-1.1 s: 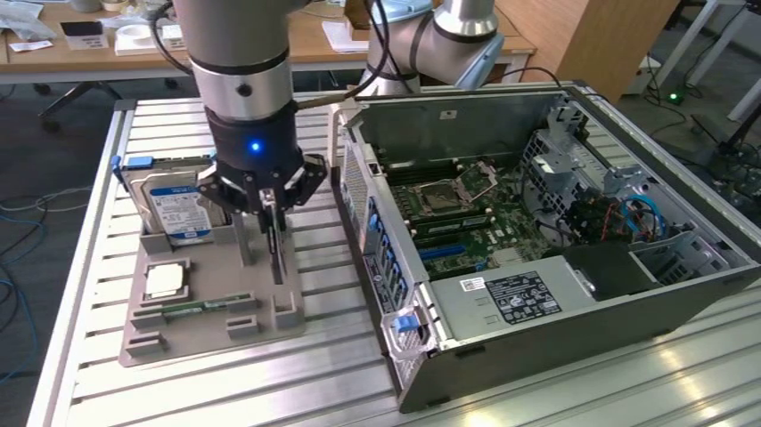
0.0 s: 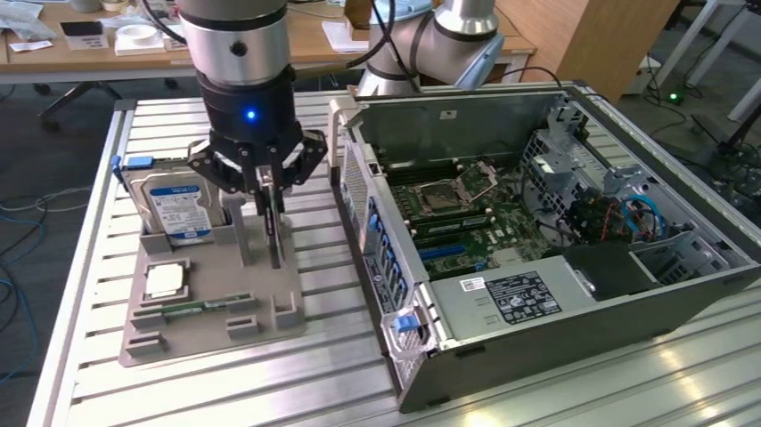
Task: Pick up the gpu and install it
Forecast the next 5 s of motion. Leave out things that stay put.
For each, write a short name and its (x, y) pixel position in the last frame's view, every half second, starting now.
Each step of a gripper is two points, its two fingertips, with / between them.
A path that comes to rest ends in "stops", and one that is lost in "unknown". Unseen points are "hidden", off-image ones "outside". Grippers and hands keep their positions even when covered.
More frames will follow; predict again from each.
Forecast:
graphics card: (271, 219) (270, 210) (269, 200) (268, 190) (267, 181) (265, 170) (264, 159) (263, 148) (263, 141) (267, 139) (270, 138)
gripper: (277, 206)/(262, 208) (276, 198)/(261, 199) (275, 189)/(260, 190) (274, 179)/(258, 181) (273, 169)/(257, 171) (272, 159)/(255, 161) (271, 151)/(254, 152) (270, 143)/(253, 145) (269, 132)/(251, 134) stops

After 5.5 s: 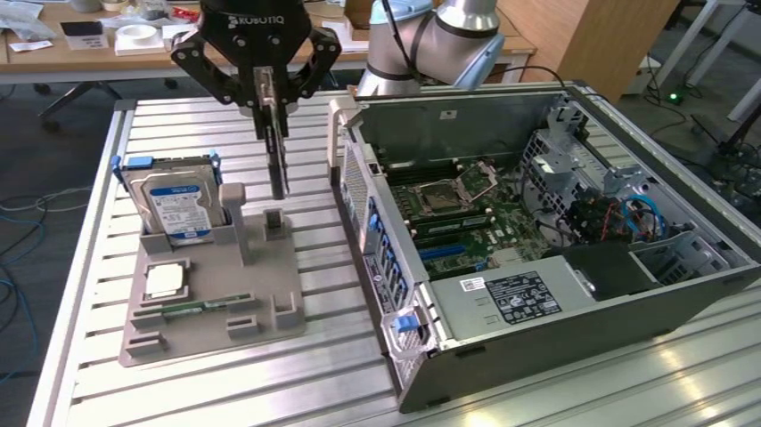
graphics card: (274, 136) (282, 134) (291, 132) (300, 130) (313, 127) (321, 125) (331, 123) (342, 121) (357, 119) (374, 118) (386, 116)
gripper: (280, 131)/(263, 132) (289, 129)/(272, 130) (298, 127)/(281, 128) (307, 125)/(290, 127) (316, 123)/(300, 125) (325, 121)/(309, 123) (335, 119)/(319, 121) (346, 117)/(330, 118) (359, 115)/(344, 116) (374, 113)/(359, 114) (388, 111)/(374, 112)

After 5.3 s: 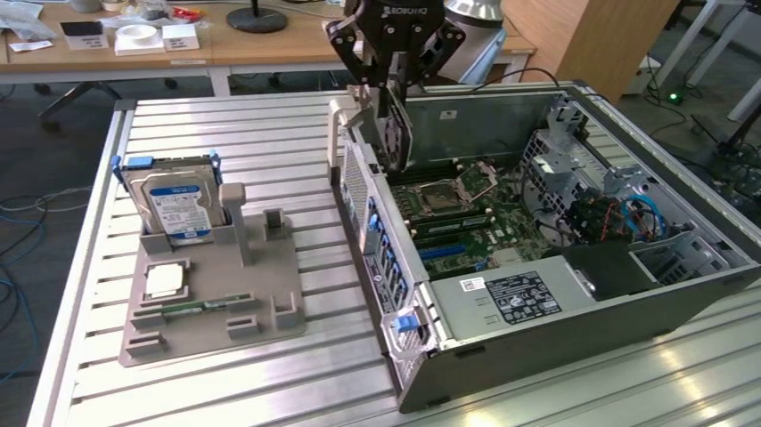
graphics card: (396, 115) (412, 113) (426, 112) (439, 111) (452, 110) (466, 108) (479, 106) (490, 105) (504, 104) (515, 102) (525, 100)
gripper: (397, 110)/(383, 111) (412, 109)/(398, 110) (426, 108)/(412, 109) (439, 107)/(426, 108) (453, 105)/(440, 106) (467, 104)/(454, 105) (481, 102)/(468, 103) (494, 100)/(481, 101) (506, 99)/(494, 99) (519, 97)/(507, 98) (530, 95)/(519, 96)

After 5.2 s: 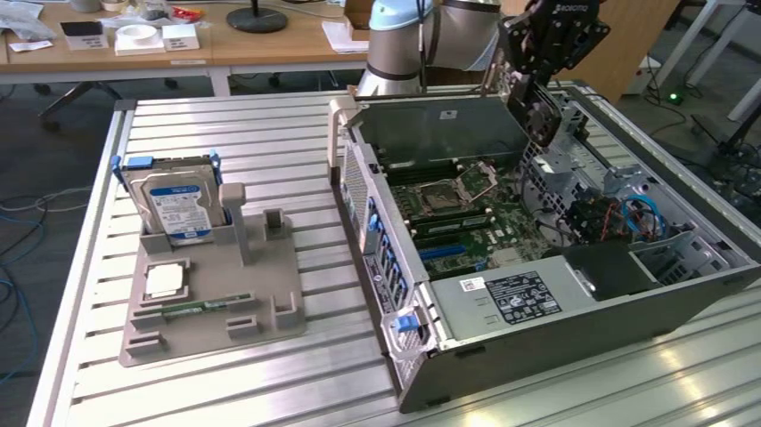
graphics card: (529, 100) (539, 97) (547, 96) (554, 95) (559, 94) (561, 95) (563, 96) (565, 98) (564, 102) (562, 107) (560, 109)
gripper: (534, 95)/(523, 96) (542, 94)/(531, 94) (551, 92)/(540, 93) (560, 91)/(549, 92) (565, 90)/(555, 91) (566, 90)/(555, 91) (570, 92)/(559, 93) (572, 94)/(561, 95) (570, 100)/(560, 101) (568, 106)/(557, 107) (567, 108)/(557, 108)

